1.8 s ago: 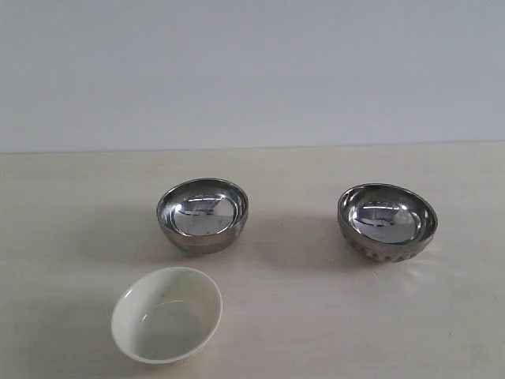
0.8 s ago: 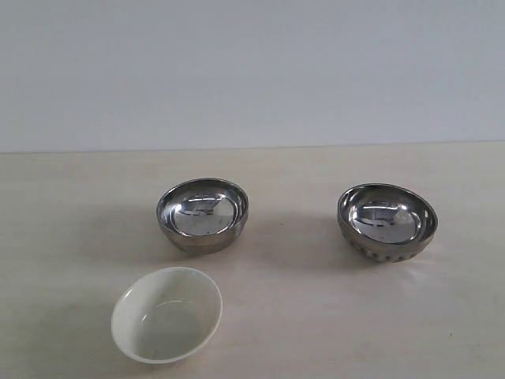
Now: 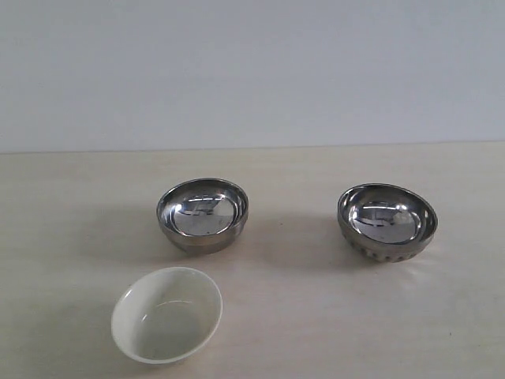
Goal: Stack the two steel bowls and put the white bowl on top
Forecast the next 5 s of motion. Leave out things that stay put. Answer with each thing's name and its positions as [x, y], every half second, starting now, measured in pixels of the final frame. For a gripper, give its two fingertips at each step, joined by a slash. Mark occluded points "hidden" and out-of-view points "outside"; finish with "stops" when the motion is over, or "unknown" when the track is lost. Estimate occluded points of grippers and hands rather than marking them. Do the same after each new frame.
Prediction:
smooth steel bowl: [203, 216] [203, 216] [203, 216] [203, 216] [203, 216] [207, 218] [210, 185] [244, 180] [287, 256] [316, 317] [314, 318]
robot's left gripper: outside [46, 186]/[50, 185] [90, 200]/[138, 192] [144, 198]/[189, 193] [156, 221]/[202, 218] [183, 221]/[192, 219] [184, 180]/[193, 178] [228, 170]/[238, 170] [295, 219]/[305, 222] [292, 295]/[302, 300] [287, 293]/[297, 298]

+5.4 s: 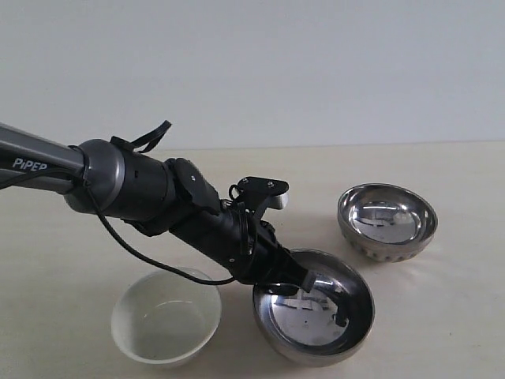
smooth steel bowl: [314, 307] [315, 314] [313, 318] stops
robot's left gripper: [286, 285]/[295, 289] [288, 294]/[298, 299] [283, 290]/[301, 299] [280, 254]/[309, 268] [296, 216]/[298, 217] [292, 164]/[294, 166] [219, 105]/[222, 106] [111, 46]/[115, 47] outside outside outside

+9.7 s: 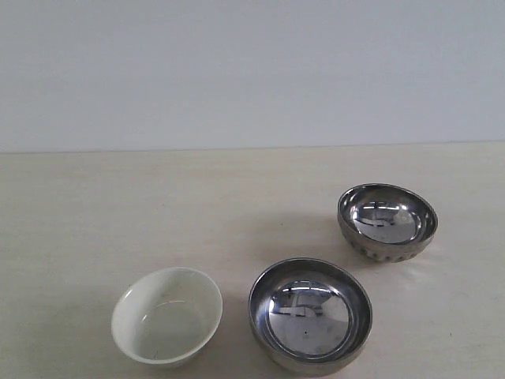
dimpled steel bowl: [387, 223] [387, 223] [387, 223] [387, 223] [388, 218] [385, 212] [362, 161] [341, 244] [323, 298] [313, 304] [303, 301]
robot's right gripper: outside outside [482, 133]/outside [415, 199]/[460, 205] [410, 228]/[424, 229] [416, 209]/[420, 210] [386, 162]/[390, 163] [344, 259]/[348, 259] [347, 280]/[351, 280] [341, 291]/[345, 291] [321, 269]/[342, 267]

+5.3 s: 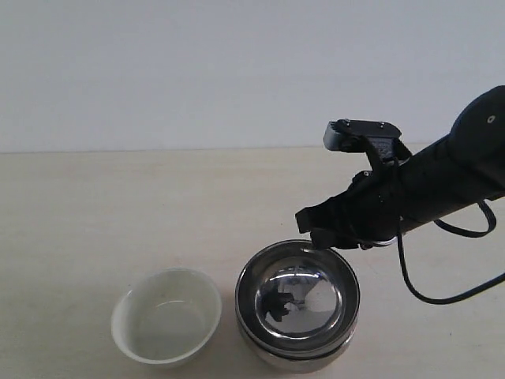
robot's right gripper: [309, 242]/[329, 240] [329, 253]/[329, 253] [330, 268]/[330, 268] [326, 238]/[327, 238] [331, 272]/[331, 272] [334, 245]/[334, 245] [350, 266]/[350, 266] [344, 240]/[345, 239] [340, 190]/[341, 190] [411, 38]/[412, 38] outside

